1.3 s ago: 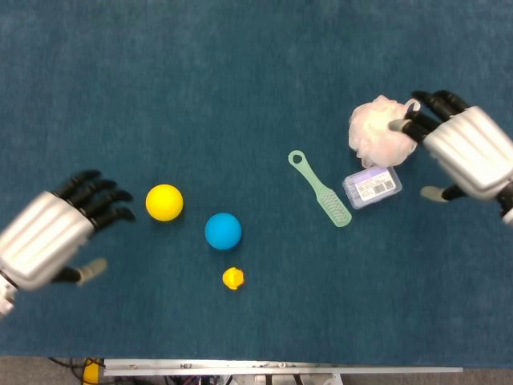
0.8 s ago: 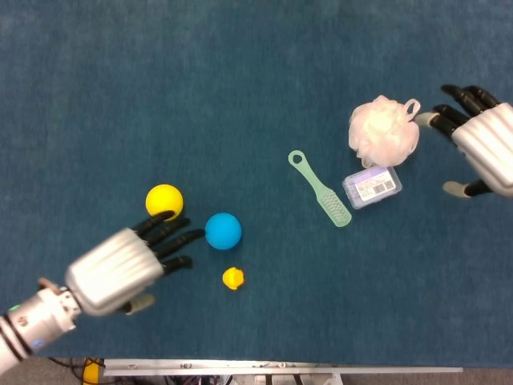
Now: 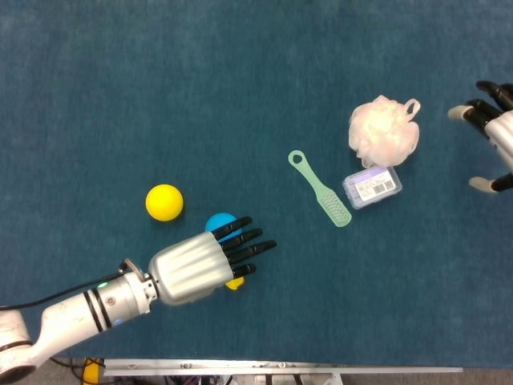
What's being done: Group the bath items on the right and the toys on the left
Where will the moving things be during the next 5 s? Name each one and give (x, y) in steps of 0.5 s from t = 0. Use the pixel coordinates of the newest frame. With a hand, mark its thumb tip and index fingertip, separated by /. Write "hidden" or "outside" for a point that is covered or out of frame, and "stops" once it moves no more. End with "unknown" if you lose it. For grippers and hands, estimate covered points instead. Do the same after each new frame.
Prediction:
left robot hand: (215, 290)/(255, 269) (220, 289)/(257, 272) (220, 289)/(256, 269) (222, 287)/(256, 269) (225, 286)/(256, 272) (226, 285)/(255, 273) (226, 284)/(251, 273) stops
right robot hand: (471, 182)/(450, 113) (472, 182)/(451, 115) (474, 184)/(454, 118) (474, 185)/(454, 119) (474, 187)/(455, 120) (475, 189)/(457, 122) stops

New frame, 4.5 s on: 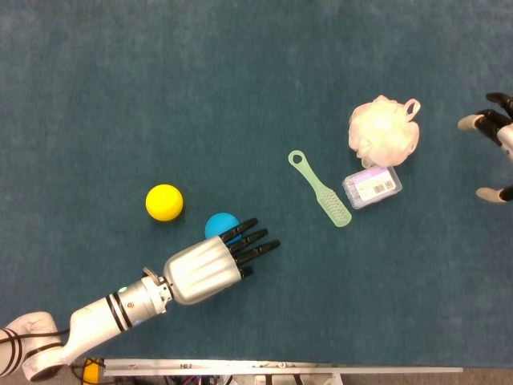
small yellow rubber duck: hidden hidden hidden hidden (231, 262) (229, 262) hidden hidden (194, 239) (193, 233) (193, 233)
left robot hand: (228, 281)/(250, 272) (227, 281)/(250, 271) (227, 277)/(260, 263) (224, 270)/(255, 255) (223, 268)/(250, 254) (219, 268)/(244, 257) (204, 261)/(228, 251) (188, 249)/(211, 237) (180, 239)/(208, 223) (153, 213)/(183, 185) (123, 190)/(148, 148)
right robot hand: (477, 192)/(459, 125) (478, 192)/(460, 124) (482, 192)/(464, 124) (483, 191)/(467, 123) (484, 191)/(468, 123) (484, 191)/(467, 123) (481, 192)/(464, 124) (478, 195)/(461, 127) (480, 194)/(464, 125) (483, 192)/(469, 122) outside

